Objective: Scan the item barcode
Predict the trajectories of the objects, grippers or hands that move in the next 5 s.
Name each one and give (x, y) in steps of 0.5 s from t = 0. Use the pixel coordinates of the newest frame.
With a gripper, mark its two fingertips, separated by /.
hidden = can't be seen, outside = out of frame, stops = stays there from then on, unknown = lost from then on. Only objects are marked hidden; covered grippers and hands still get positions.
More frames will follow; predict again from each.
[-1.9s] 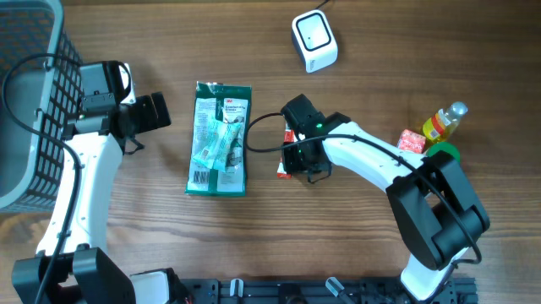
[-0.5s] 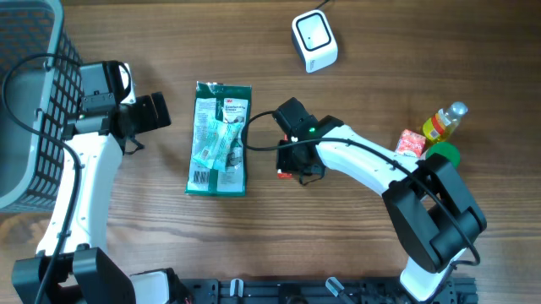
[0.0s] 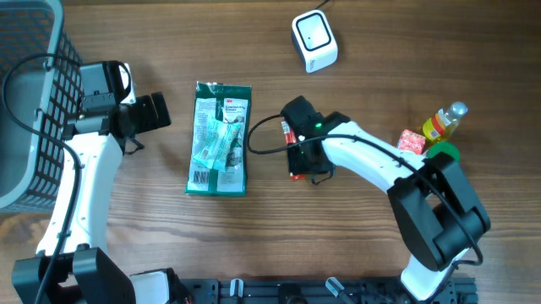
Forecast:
red stick sachet: (292, 149) (297, 145) (297, 145) (297, 145) (297, 145) (297, 145) (297, 144) (297, 144) (299, 142) (302, 141) (296, 129)
robot's right gripper: (297, 167)/(309, 166) (299, 159)/(313, 157) (297, 162)/(310, 162) (299, 165)/(312, 165) (304, 163)/(318, 163) (301, 167)/(315, 167) (301, 165)/(313, 164) (300, 165)/(313, 165) (304, 162)/(314, 161) (309, 161)/(310, 161) (310, 146)/(311, 145)

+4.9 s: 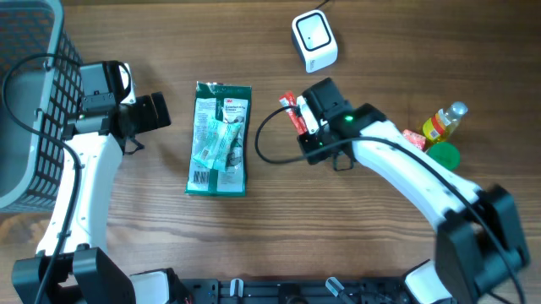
red stick sachet: (300, 122) (280, 160) (278, 160) (304, 103) (321, 34) (327, 23) (335, 35) (338, 40) (337, 47) (337, 38) (376, 99)
robot's right gripper: (311, 146)/(312, 145) (308, 175)/(309, 174) (307, 172)/(307, 170) (332, 108)/(333, 107) (351, 47)/(351, 45) (350, 35)/(351, 34) (355, 44)/(355, 43) (356, 52)/(356, 51) (352, 63)/(352, 62) (352, 57)/(353, 56) (370, 133)/(371, 133)

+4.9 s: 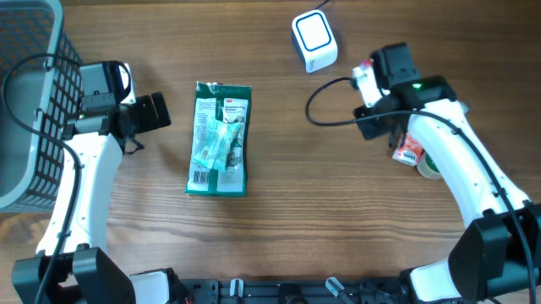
red stick sachet: (375, 91) (380, 132) (387, 146) (384, 157) (382, 162) stops
robot's left gripper: (120, 119)/(161, 109) (120, 119)/(161, 109) (120, 119)/(161, 109) (120, 119)/(161, 109) (120, 119)/(161, 109) (120, 119)/(161, 109) (119, 118)/(161, 108) (151, 115)/(187, 105) (191, 134)/(221, 124) (197, 145)/(200, 144) (198, 152)/(200, 151)
robot's right gripper: (369, 123)/(370, 122) (377, 159)/(378, 159) (393, 164)/(395, 164) (398, 169)/(410, 168) (343, 142)/(364, 143) (245, 123)/(263, 119) (240, 129)/(259, 125) (240, 129)/(259, 125) (236, 131)/(255, 127) (230, 130)/(251, 125) (224, 134)/(243, 130)

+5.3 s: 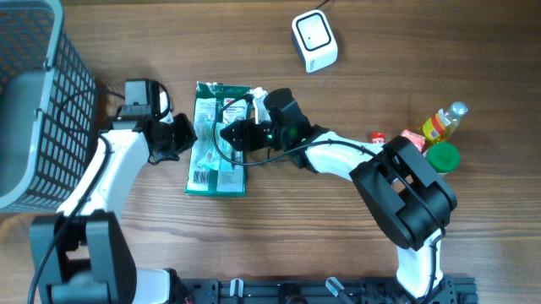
robot's left gripper: (191, 140)/(193, 139) (204, 154)/(206, 153) (202, 149)/(205, 148) (203, 151)/(206, 149) (201, 158)/(203, 156) (186, 159)/(187, 158) (202, 150)/(204, 149) (207, 160)/(212, 157) (203, 162)/(208, 160) (193, 162)/(201, 159) (191, 160)/(197, 157)
robot's right gripper: (222, 133)/(240, 129) (222, 133)/(240, 129) (221, 134)/(236, 130) (223, 137)/(235, 135) (225, 138)/(233, 137) (224, 140)/(234, 139) (224, 140)/(234, 139) (223, 140)/(234, 138) (223, 141)/(233, 139) stops

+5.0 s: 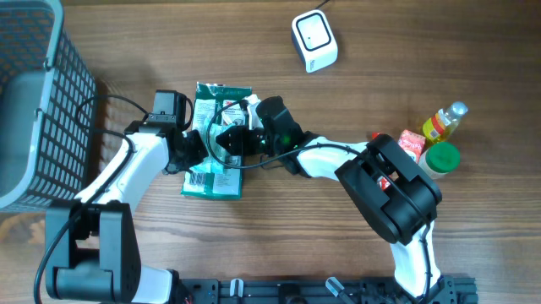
small light teal packet: (213, 148) (213, 147) (212, 147) (209, 148) (210, 150) (234, 159) (261, 157) (278, 113) (296, 68) (309, 29) (310, 19)
robot's left gripper: (191, 160)/(197, 157) (191, 158)/(196, 156) (192, 157)/(197, 155) (191, 157)/(196, 155) (188, 139)/(191, 138) (178, 127)/(185, 124) (154, 132)/(191, 114) stops
robot's right gripper: (217, 140)/(230, 138) (218, 132)/(235, 131) (216, 131)/(233, 129) (217, 135)/(224, 135) (220, 136)/(223, 136) (242, 128)/(244, 128) (261, 152)/(264, 151) (285, 127)/(288, 125) (304, 67)/(306, 63) (293, 22)/(294, 19) (302, 5)/(304, 2)

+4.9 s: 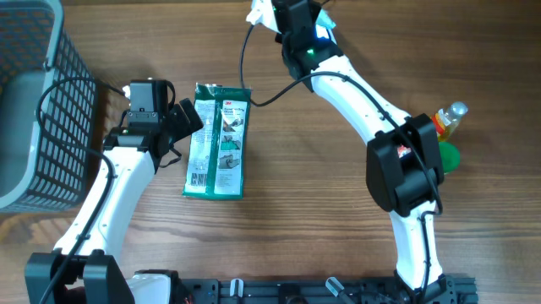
red stick sachet: (382, 162) (382, 162) (382, 162) (382, 162) (382, 162) (386, 162) (391, 166) (394, 169) stops
small light teal packet: (309, 19) (314, 23) (311, 25) (343, 61) (357, 152) (368, 156) (373, 159) stops
robot's left gripper: (154, 132)/(190, 114) (154, 132)/(190, 114) (154, 132)/(190, 114) (154, 132)/(190, 114) (154, 132)/(190, 114) (154, 132)/(190, 114) (154, 132)/(190, 114) (154, 132)/(190, 114) (154, 130)/(190, 112) (179, 127)/(180, 126) (194, 143)/(195, 142)
robot's right gripper: (298, 5)/(299, 1) (304, 8)/(307, 5) (303, 22)/(305, 19) (332, 46)/(336, 44) (355, 134)/(359, 133) (348, 124)/(371, 122) (329, 150)/(349, 147) (327, 142)/(347, 141) (291, 132)/(310, 134) (287, 134)/(306, 136) (270, 140)/(289, 140)

